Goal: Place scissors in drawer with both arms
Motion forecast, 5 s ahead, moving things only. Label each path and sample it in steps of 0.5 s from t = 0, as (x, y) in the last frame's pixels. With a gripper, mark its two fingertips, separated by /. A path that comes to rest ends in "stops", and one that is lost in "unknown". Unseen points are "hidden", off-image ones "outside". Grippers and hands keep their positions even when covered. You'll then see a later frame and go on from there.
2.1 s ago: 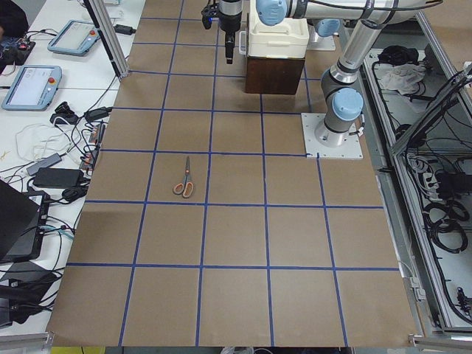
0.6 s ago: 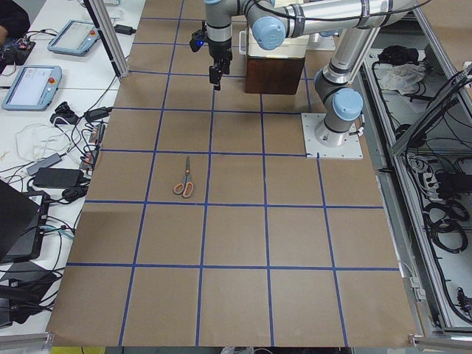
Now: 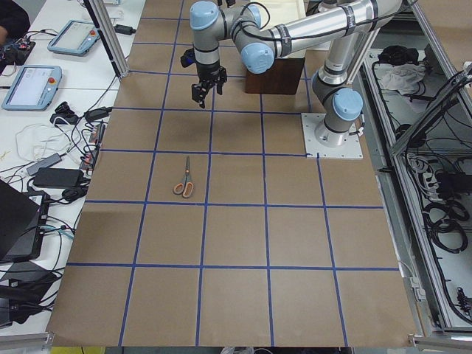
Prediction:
orange-handled scissors: (185, 181) (185, 181) (185, 181) (185, 181) (185, 181) (185, 181) (184, 180) (181, 175) (176, 156) (175, 143) (176, 132)
robot's left gripper: (202, 112)/(219, 100) (193, 140)/(214, 131) (183, 157)/(204, 153) (181, 170)/(202, 168) (179, 175)/(200, 174) (178, 177)/(198, 176) (182, 178)/(194, 178) (180, 176)/(189, 176) (175, 154)/(183, 155) (174, 133)/(183, 134) (175, 130)/(183, 131)
robot's right gripper: (230, 16)/(220, 9) (231, 21)/(218, 17) (233, 24)/(219, 21) (235, 27)/(220, 26) (236, 27)/(219, 28) (234, 29)/(217, 32) (235, 33)/(218, 37) (237, 38)/(221, 43) (240, 41)/(224, 46) (243, 42)/(227, 48) (243, 44)/(227, 50)

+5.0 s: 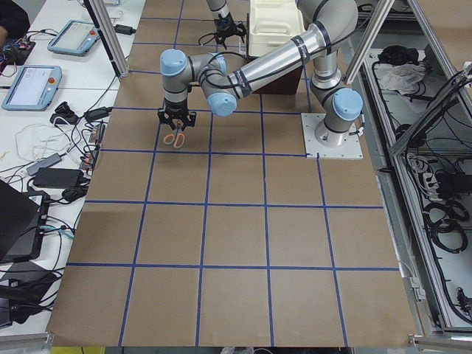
wooden drawer with white handle: (263, 49) (263, 49) (263, 49) (263, 49) (261, 49) (257, 49) (253, 49) (248, 49) (244, 49) (241, 49) (238, 49)
robot's right gripper: (243, 44)/(227, 50) (243, 45)/(228, 51) (244, 46)/(228, 52) (241, 47)/(226, 53) (239, 47)/(223, 53) (234, 48)/(218, 52) (230, 49)/(214, 52) (225, 48)/(208, 50) (220, 49)/(203, 51) (217, 50)/(200, 52) (215, 51)/(198, 52)

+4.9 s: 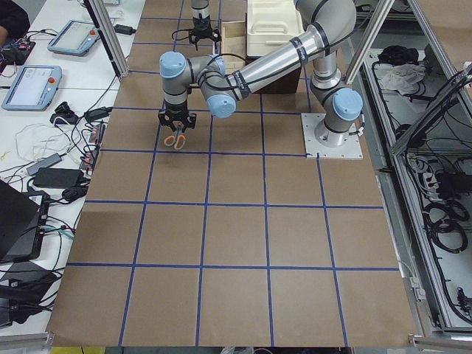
orange-handled scissors: (176, 133) (176, 133) (176, 133) (176, 133) (176, 133) (176, 133) (176, 126) (177, 109) (184, 83) (193, 63) (206, 54)
wooden drawer with white handle: (239, 49) (236, 49) (234, 49) (231, 49) stops
robot's left gripper: (175, 132)/(184, 133) (175, 132)/(184, 133) (176, 132)/(184, 133) (176, 132)/(184, 133) (176, 132)/(184, 133) (176, 132)/(184, 133) (175, 129)/(184, 130) (175, 110)/(184, 111) (180, 84)/(188, 84) (189, 61)/(197, 62) (203, 51)/(210, 52)
robot's right gripper: (215, 50)/(199, 52) (212, 50)/(196, 51) (210, 50)/(193, 51) (207, 50)/(190, 50) (205, 50)/(188, 50) (204, 49)/(187, 49) (205, 37)/(188, 35) (211, 15)/(193, 12) outside outside outside

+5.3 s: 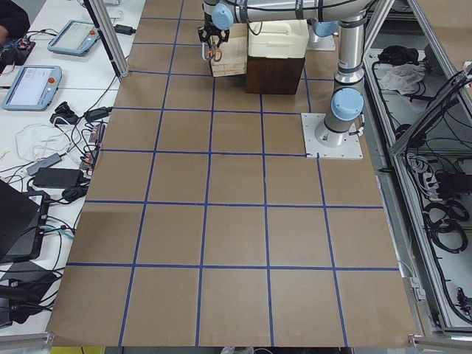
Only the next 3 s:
orange-handled scissors: (214, 48) (220, 46) (225, 47) (225, 53) stops
robot's left gripper: (211, 49)/(218, 49) (220, 46)/(227, 46) (222, 45)/(230, 45) (216, 43)/(229, 41) (200, 50)/(211, 41) (195, 64)/(198, 50) (204, 67)/(205, 52)

